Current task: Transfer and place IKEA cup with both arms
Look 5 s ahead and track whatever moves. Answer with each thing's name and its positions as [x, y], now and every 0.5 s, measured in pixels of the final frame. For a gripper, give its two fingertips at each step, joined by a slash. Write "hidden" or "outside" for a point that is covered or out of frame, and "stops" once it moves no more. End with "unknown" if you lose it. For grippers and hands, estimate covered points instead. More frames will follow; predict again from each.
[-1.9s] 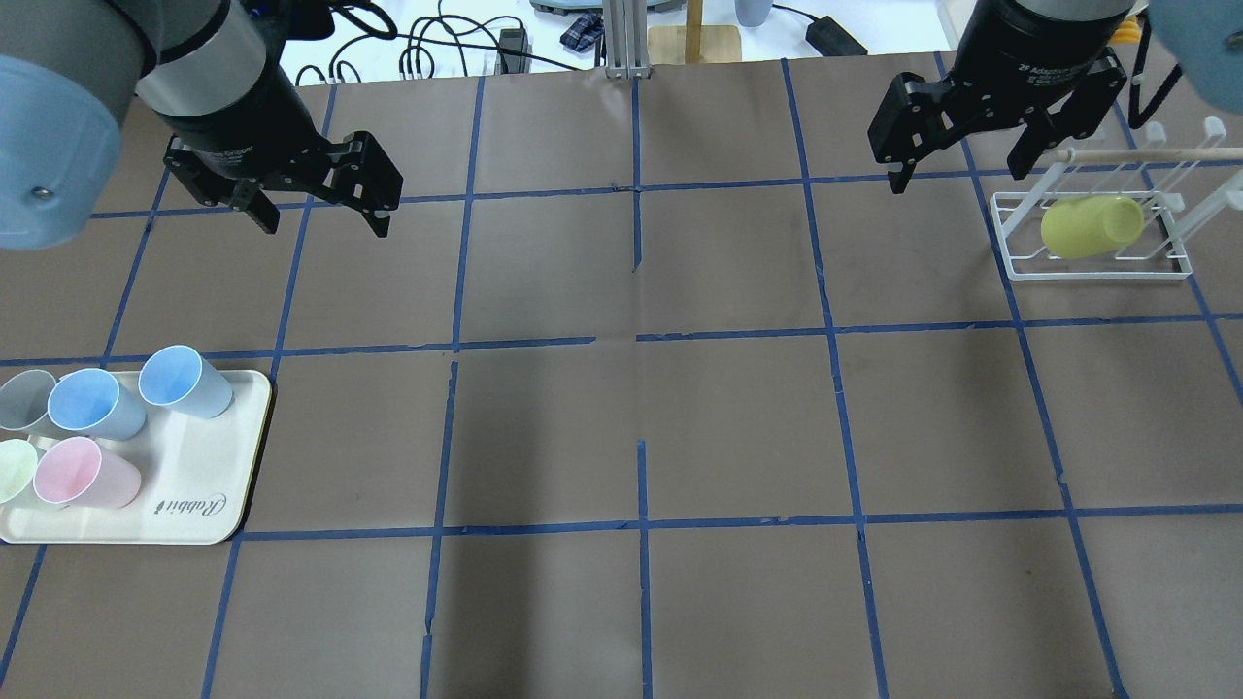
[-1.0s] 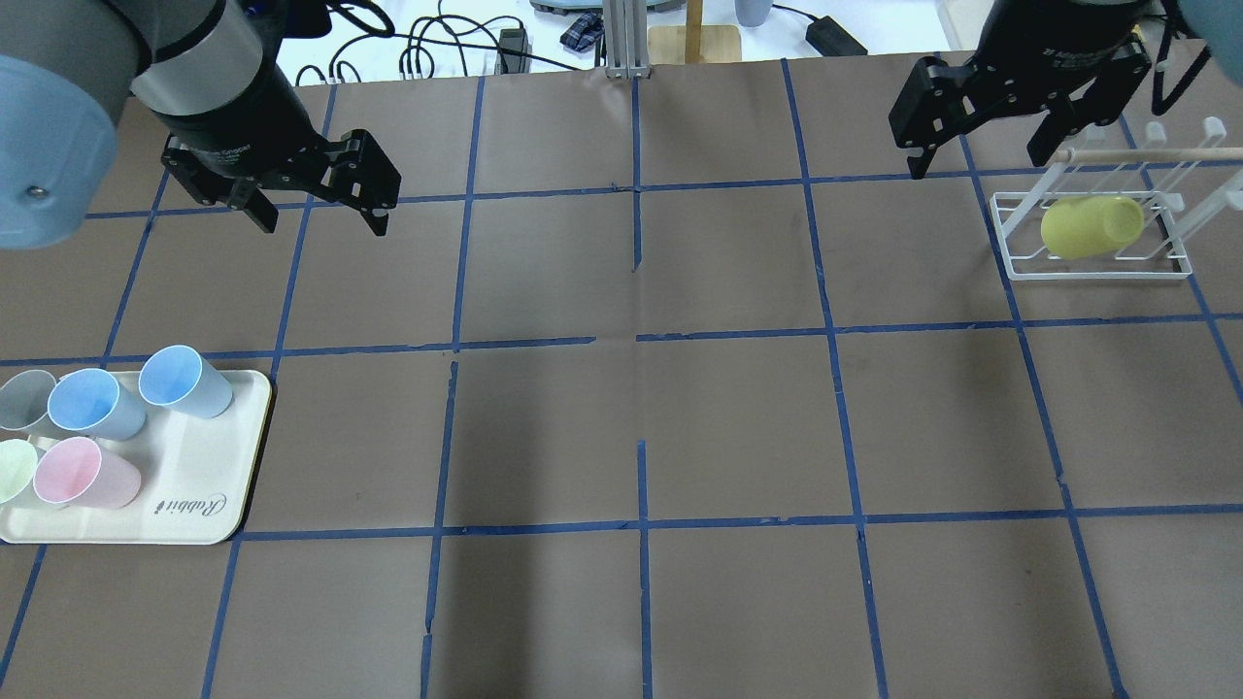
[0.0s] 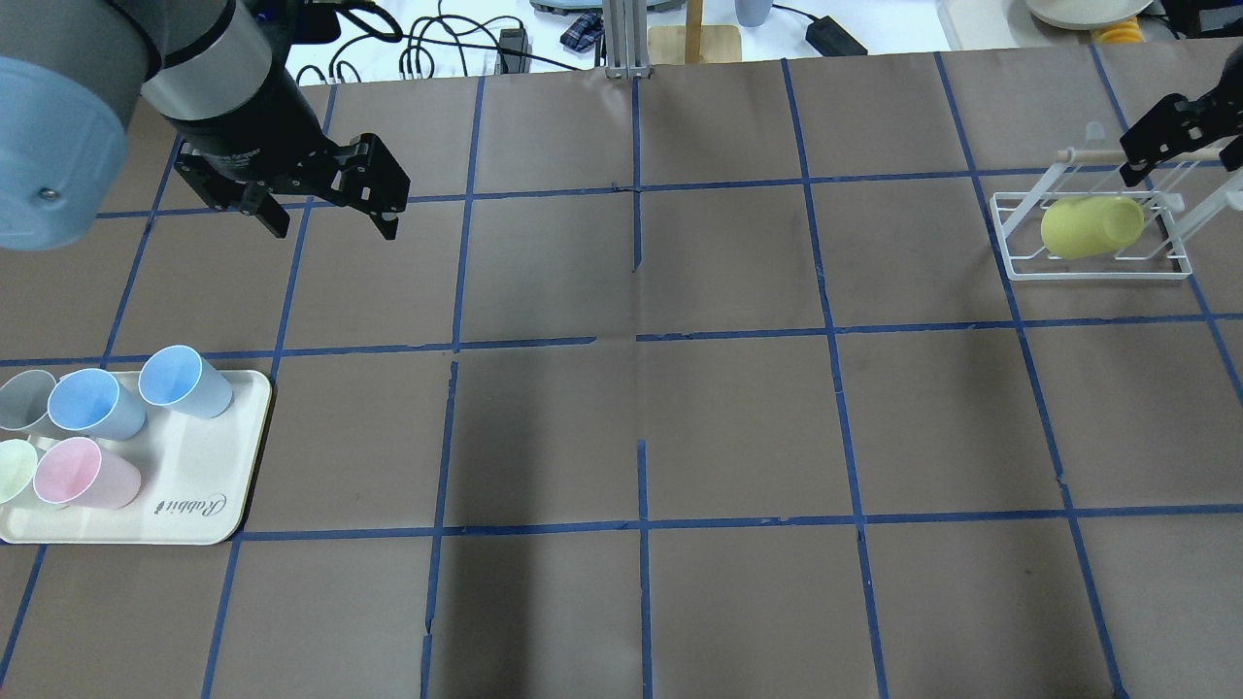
yellow cup: [1091, 227] [1091, 227] [1091, 227] [1091, 227] [1091, 227] [1091, 227] [1086, 224] [1093, 218] [1104, 211] [1118, 203] [1112, 192]
robot's left gripper: [288, 228]/[388, 229] [288, 232]/[388, 233] [289, 232]/[389, 233] [289, 232]/[389, 232] [289, 232]/[389, 233] [290, 232]/[389, 232] [290, 232]/[389, 233] [289, 231]/[388, 232] [291, 227]/[390, 227] [297, 217]/[397, 214] [317, 211]/[415, 202]
robot's right gripper: [1122, 179]/[1211, 165] [1084, 216]/[1162, 205] [1077, 230]/[1152, 218] [1071, 236]/[1144, 224] [1070, 237]/[1142, 225] [1072, 237]/[1136, 227] [1078, 237]/[1126, 229] [1085, 231]/[1134, 223] [1096, 224]/[1147, 215] [1114, 219]/[1169, 209] [1148, 216]/[1209, 204]

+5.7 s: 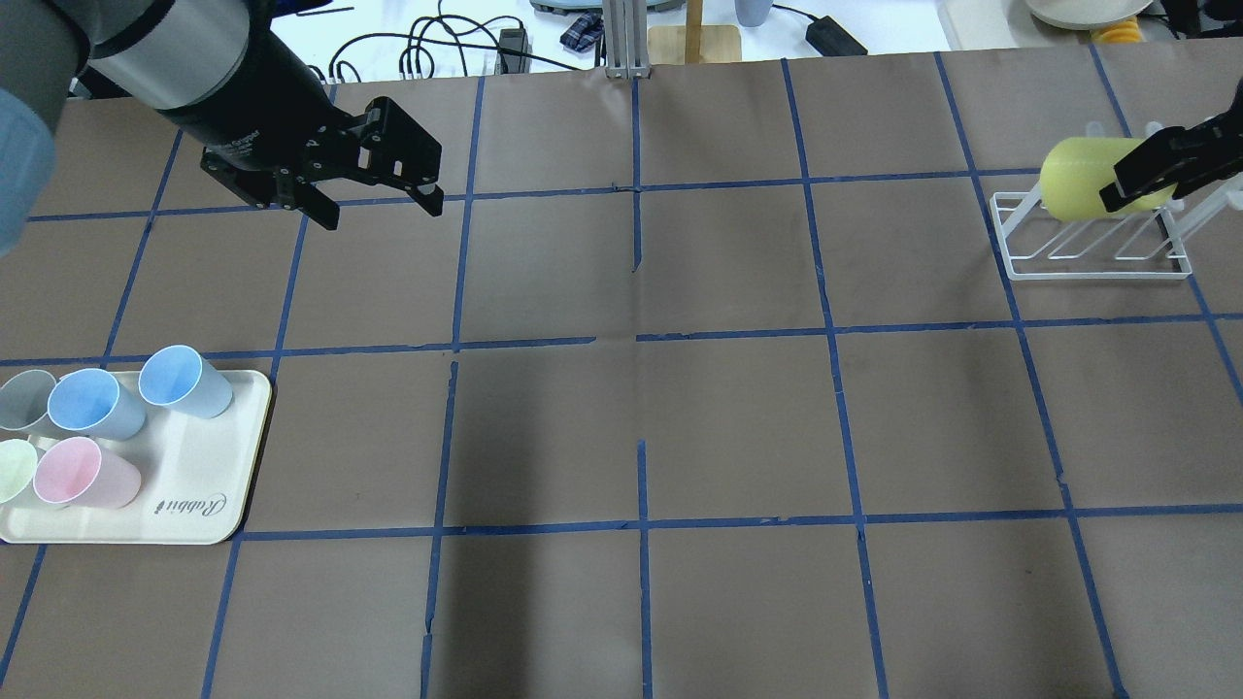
yellow cup: [1103, 179] [942, 193] [842, 216] [707, 251] [676, 247] [676, 204] [682, 211] [676, 217] [678, 210] [688, 198] [678, 210]
robot's left gripper: [348, 219]/[441, 201] [390, 211]/[462, 158] [497, 194]/[526, 102] [590, 183]/[610, 76] [627, 204]/[653, 96] [640, 213]/[667, 95] [648, 204]/[668, 79] [674, 198]/[693, 76] [695, 181]/[710, 101] [707, 148]/[710, 135] [695, 149]/[696, 142]
robot's right gripper: [1056, 203]/[1107, 193] [939, 218]/[976, 217] [823, 241]/[855, 245] [730, 284]/[767, 282] [702, 282]/[741, 278] [705, 244]/[743, 237] [707, 252]/[746, 242] [701, 260]/[741, 249] [701, 262]/[741, 250] [700, 258]/[748, 247] [702, 253]/[763, 240]

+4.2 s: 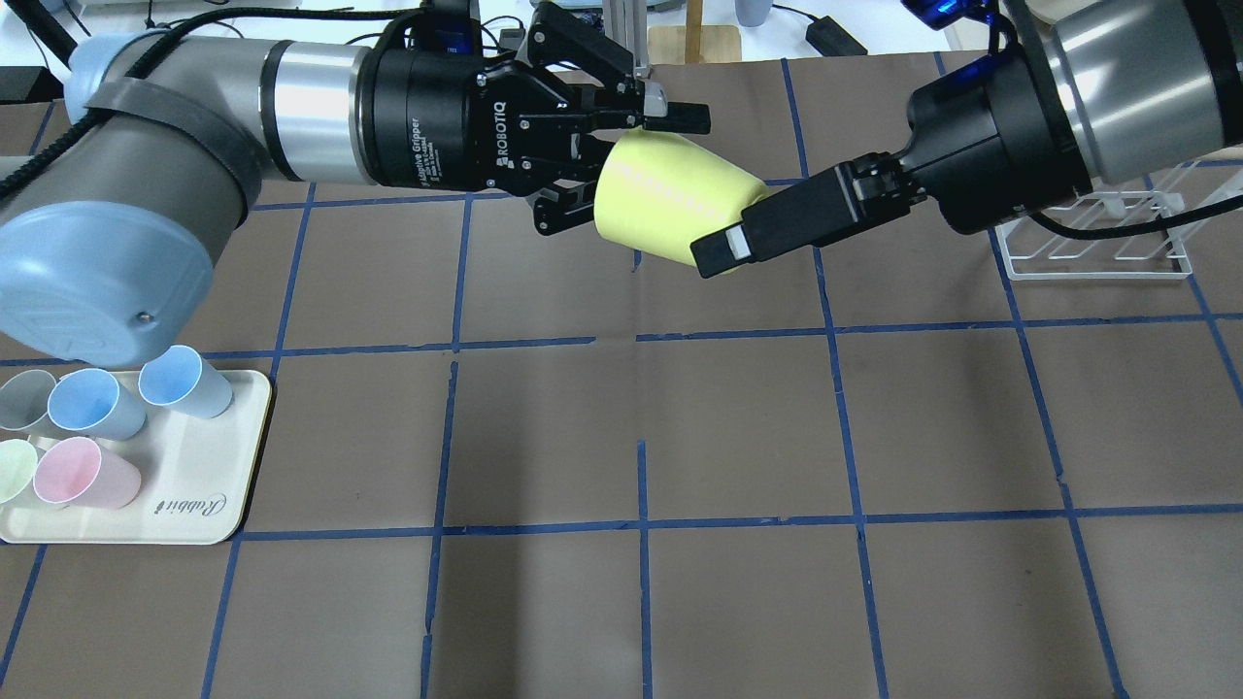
yellow cup: [680, 200] [692, 197] [665, 218] [558, 254] [390, 306] [215, 373] [141, 427] [126, 461] [140, 474] [155, 486] [166, 493]
robot's left gripper: [701, 168]/[711, 114] [707, 147]/[709, 134] [675, 173]/[677, 168] [542, 226]/[545, 222] [380, 300]/[384, 299] [226, 358]/[230, 359] [168, 413]/[172, 413] [151, 455]/[154, 455] [169, 472]/[173, 473] [184, 479]/[188, 480] [174, 472]/[198, 475]
robot's right gripper: [701, 261]/[741, 250] [701, 254]/[760, 241] [706, 255]/[768, 243] [763, 284]/[840, 280] [865, 268]/[961, 273] [891, 182]/[991, 187] [863, 181]/[963, 184] [861, 195]/[961, 194] stops

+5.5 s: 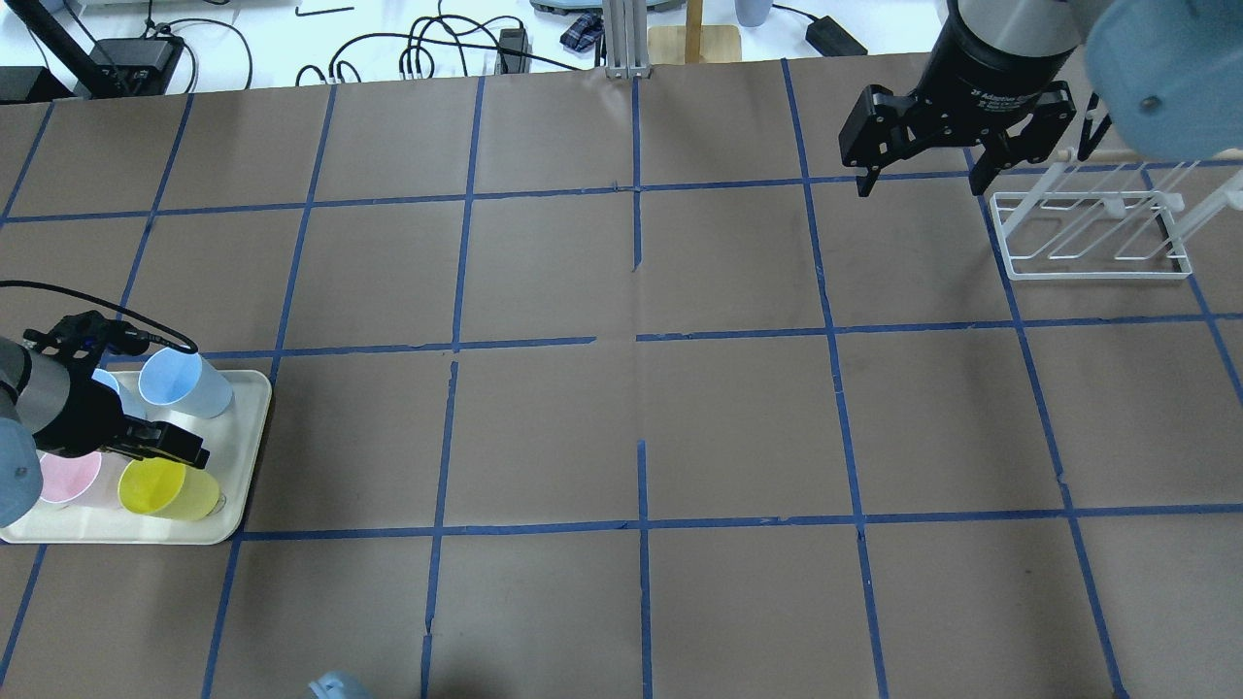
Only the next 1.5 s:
robot's left gripper: [129, 416]/[193, 420] [194, 300]/[276, 299] [287, 254]/[389, 257] [287, 223]/[388, 221]

